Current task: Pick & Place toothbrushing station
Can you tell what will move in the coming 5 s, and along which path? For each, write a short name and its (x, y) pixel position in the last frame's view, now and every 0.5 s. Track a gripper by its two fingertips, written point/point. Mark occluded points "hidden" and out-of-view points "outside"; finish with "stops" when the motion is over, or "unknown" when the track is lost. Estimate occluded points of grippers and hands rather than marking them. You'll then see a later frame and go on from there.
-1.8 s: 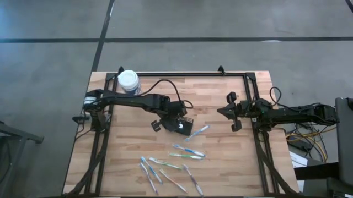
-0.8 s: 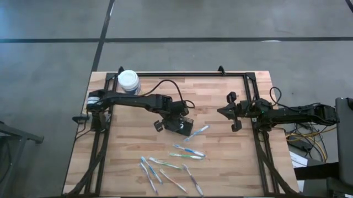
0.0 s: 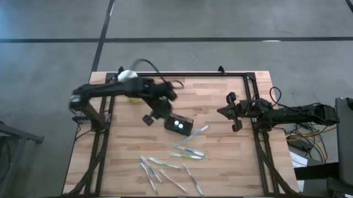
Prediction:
robot's left gripper: (168, 114)/(165, 118) (153, 102)/(153, 102) (147, 109)/(147, 109) (147, 114)/(147, 114) (152, 112)/(152, 112) (156, 116)/(156, 116) (161, 119)/(161, 119) (163, 121)/(163, 121) (166, 125)/(166, 125) (167, 129)/(167, 129) (168, 130)/(168, 130)
robot's right gripper: (217, 110)/(217, 110) (217, 110)/(217, 110) (210, 113)/(210, 112) (195, 124)/(195, 124) (191, 142)/(191, 142) (183, 147)/(183, 147) (186, 142)/(186, 142) (188, 136)/(188, 136) (189, 133)/(189, 133) (191, 131)/(191, 131) (192, 127)/(192, 127)

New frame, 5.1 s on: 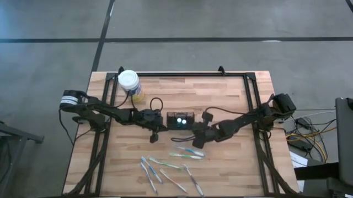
robot's left gripper: (169, 130)/(169, 130) (167, 130)/(167, 130) (164, 129)/(164, 129) (164, 124)/(164, 124) (164, 121)/(164, 121) (165, 119)/(165, 119) (165, 118)/(165, 118) (164, 119)/(164, 119) (160, 117)/(160, 118) (141, 115)/(141, 115) (138, 109)/(138, 112)
robot's right gripper: (192, 126)/(192, 126) (192, 127)/(192, 127) (195, 132)/(195, 132) (203, 121)/(204, 121) (196, 120)/(196, 120) (193, 121)/(193, 121) (191, 123)/(191, 123) (195, 125)/(195, 125) (201, 127)/(201, 127) (209, 129)/(209, 127) (213, 132)/(213, 126)

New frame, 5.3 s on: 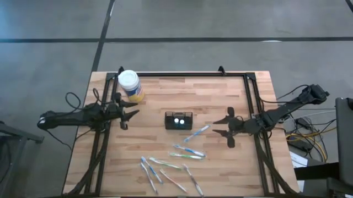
blue and white toothbrush: (197, 133) (197, 133) (197, 133) (198, 132) (199, 127) (192, 122) (185, 117) (180, 112) (178, 110) (177, 108) (166, 107)
robot's left gripper: (139, 105)/(140, 112) (139, 105)/(140, 112) (139, 106)/(141, 113) (139, 106)/(141, 113) (139, 105)/(140, 112) (137, 101)/(139, 107) (145, 98)/(146, 106) (165, 94)/(166, 107) (176, 96)/(176, 110) (179, 99)/(178, 109) (180, 105)/(180, 107)
robot's right gripper: (212, 130)/(213, 124) (210, 132)/(210, 126) (206, 131)/(204, 123) (208, 133)/(206, 127) (210, 132)/(210, 131) (206, 133)/(206, 133) (191, 119)/(191, 118) (180, 114)/(179, 114) (178, 111)/(177, 111) stops

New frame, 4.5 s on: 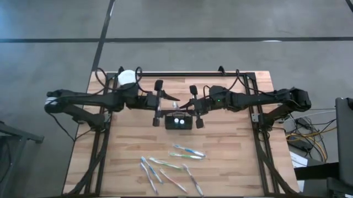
blue and white toothbrush: (177, 108) (166, 107) (155, 106) (143, 106) (153, 108) (159, 107) (164, 110) (168, 113) (169, 115) stops
robot's left gripper: (179, 99)/(178, 109) (180, 105)/(180, 107) (157, 99)/(156, 100) (151, 106)/(151, 107) (158, 107)/(158, 108) (166, 109)/(165, 109) (169, 111)/(169, 111) (171, 113)/(171, 114) (173, 115)/(172, 115) (173, 113)/(172, 116) (173, 111)/(172, 118)
robot's right gripper: (177, 110)/(177, 110) (177, 110)/(177, 109) (188, 110)/(187, 102) (217, 105)/(217, 105) (229, 110)/(229, 109) (228, 110)/(228, 110) stops

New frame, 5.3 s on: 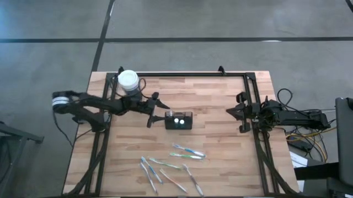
robot's left gripper: (170, 107)/(168, 117) (146, 99)/(146, 103) (140, 107)/(140, 107) (140, 112)/(140, 112) (139, 111)/(139, 111) (145, 123)/(145, 124) (147, 145)/(146, 149) (145, 154)/(141, 161) (146, 157)/(142, 163) (148, 161)/(143, 167) (146, 161)/(142, 167)

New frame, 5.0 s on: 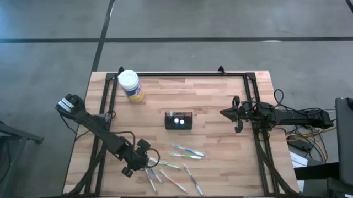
light blue and white toothbrush: (152, 170) (152, 170) (152, 168) (153, 164) (154, 160) (159, 146) (165, 137) (167, 132) (168, 130) stops
robot's left gripper: (146, 161)/(142, 167) (146, 161)/(142, 167) (147, 157)/(143, 163) (145, 159)/(143, 161) (144, 150)/(143, 152) (150, 137)/(150, 138) (157, 123)/(156, 124) (156, 119)/(156, 119) (156, 118)/(156, 118) (156, 118)/(156, 118) (155, 120)/(153, 122)
robot's right gripper: (220, 112)/(220, 112) (218, 113)/(218, 113) (218, 113)/(218, 113) (218, 113)/(218, 113) (219, 113)/(219, 112) (207, 122)/(206, 118) (183, 133)/(180, 124) (168, 136)/(166, 128) (165, 136)/(163, 131) (165, 134)/(165, 133) (166, 132)/(166, 132)

